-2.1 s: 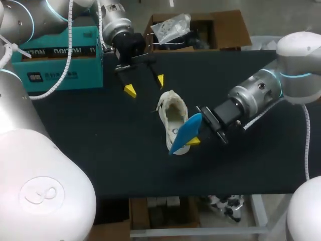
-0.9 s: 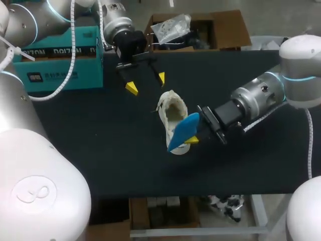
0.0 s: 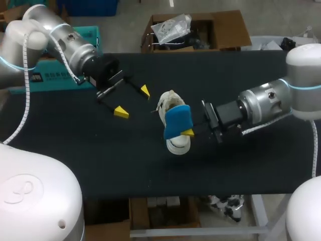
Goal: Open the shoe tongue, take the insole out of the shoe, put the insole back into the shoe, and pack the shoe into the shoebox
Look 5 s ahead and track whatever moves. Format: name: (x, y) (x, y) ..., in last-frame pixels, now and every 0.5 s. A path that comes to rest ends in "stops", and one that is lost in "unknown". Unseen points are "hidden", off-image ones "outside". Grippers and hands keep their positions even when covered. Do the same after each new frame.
blue and cream insole: (178, 124) (179, 123) (177, 121) (175, 122) (174, 122) (172, 119) (171, 118) (172, 119) (177, 129) stops
robot's left gripper: (136, 102) (141, 109) (147, 108) (151, 110) (155, 113) (160, 116) (163, 117) (165, 120) (170, 124) (169, 121) (169, 120)
robot's right gripper: (184, 132) (185, 130) (183, 129) (181, 129) (180, 130) (178, 127) (177, 126) (178, 127) (177, 130) (178, 131) (180, 130)

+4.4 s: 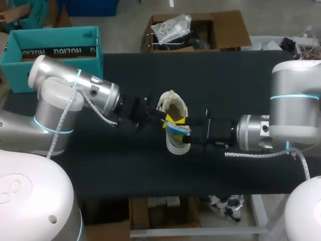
blue and cream insole: (177, 130) (177, 127) (177, 125) (179, 124) (178, 123) (179, 124) (178, 126) (178, 127) (177, 127) (177, 127) (179, 125)
robot's right gripper: (178, 131) (180, 130) (180, 129) (183, 126) (182, 126) (182, 127) (181, 131) (182, 132) (182, 132) (182, 131) (183, 128)

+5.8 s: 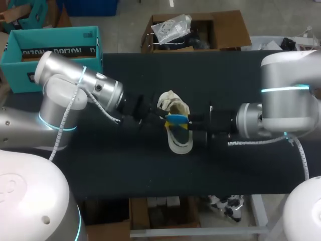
robot's right gripper: (183, 124) (183, 123) (184, 123) (183, 123) (181, 127) (182, 128) (181, 129) (184, 131) (182, 130) (183, 130) (183, 127)

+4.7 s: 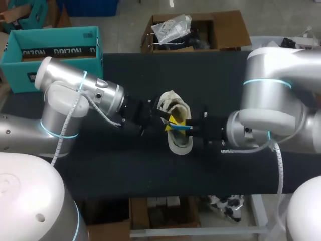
robot's right gripper: (183, 129) (183, 127) (184, 126) (185, 127) (186, 126) (187, 128) (191, 129) (192, 126) (195, 125) (190, 126) (192, 126)

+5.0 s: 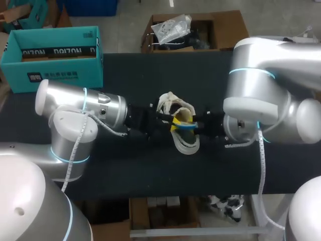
robot's left gripper: (176, 123) (177, 124) (178, 124) (176, 124) (177, 124) (177, 125) (176, 125) (174, 121) (161, 113) (153, 111) (151, 105)
robot's right gripper: (192, 126) (195, 128) (194, 128) (194, 128) (191, 128) (194, 128) (192, 128) (195, 130) (193, 133) (191, 128) (179, 132)

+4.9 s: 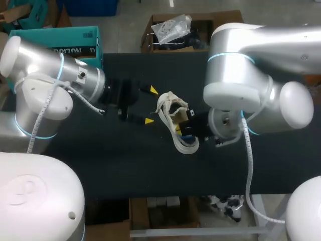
robot's left gripper: (151, 105) (147, 97) (147, 97) (146, 100) (144, 98) (147, 100) (149, 103) (151, 107) (157, 108) (157, 114) (160, 113)
robot's right gripper: (180, 131) (181, 135) (182, 136) (187, 126) (191, 116) (195, 116) (209, 116) (215, 116) (219, 110) (227, 106) (230, 102)

